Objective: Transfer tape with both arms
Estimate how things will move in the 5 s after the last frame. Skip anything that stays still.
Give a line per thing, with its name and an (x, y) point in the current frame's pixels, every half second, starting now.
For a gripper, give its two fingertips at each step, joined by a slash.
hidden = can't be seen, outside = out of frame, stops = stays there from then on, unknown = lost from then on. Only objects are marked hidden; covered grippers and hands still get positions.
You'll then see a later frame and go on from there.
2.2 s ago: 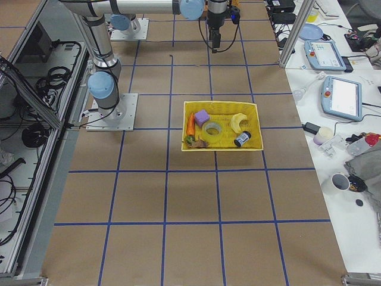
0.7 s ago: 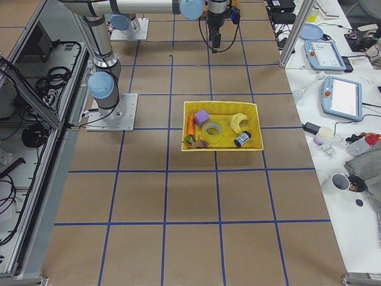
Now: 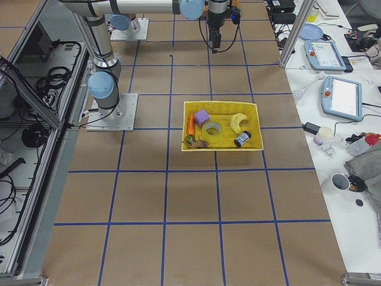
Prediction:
yellow tape roll: (212, 130) (212, 130) (212, 130) (212, 130) (212, 130) (211, 130) (211, 130) (213, 125) (223, 109) (232, 93) (238, 79)
left gripper: (214, 53)/(214, 49) (215, 54)/(215, 51) (216, 64)/(216, 60) (221, 92)/(221, 88) (225, 121)/(226, 116) (223, 130)/(223, 125) (220, 134)/(219, 130) (220, 132)/(219, 129) (230, 115)/(229, 112) (241, 99)/(239, 96) (245, 85)/(244, 82)

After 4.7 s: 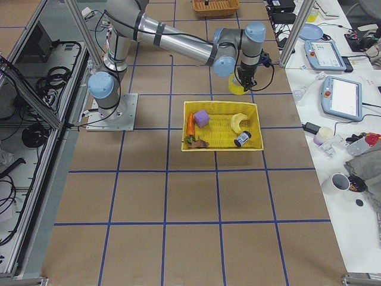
yellow tape roll: (237, 85) (239, 74) (240, 65) stops
left gripper: (245, 91)/(244, 88) (245, 79)/(244, 76) (244, 71)/(244, 67) (242, 68)/(242, 64) (242, 63)/(242, 59) (233, 60)/(233, 56) (216, 59)/(217, 55) (211, 55)/(211, 51) (210, 51)/(210, 48) stops
right gripper: outside outside outside outside outside outside outside outside (238, 40)/(237, 37) (238, 51)/(237, 47) (237, 62)/(236, 57)

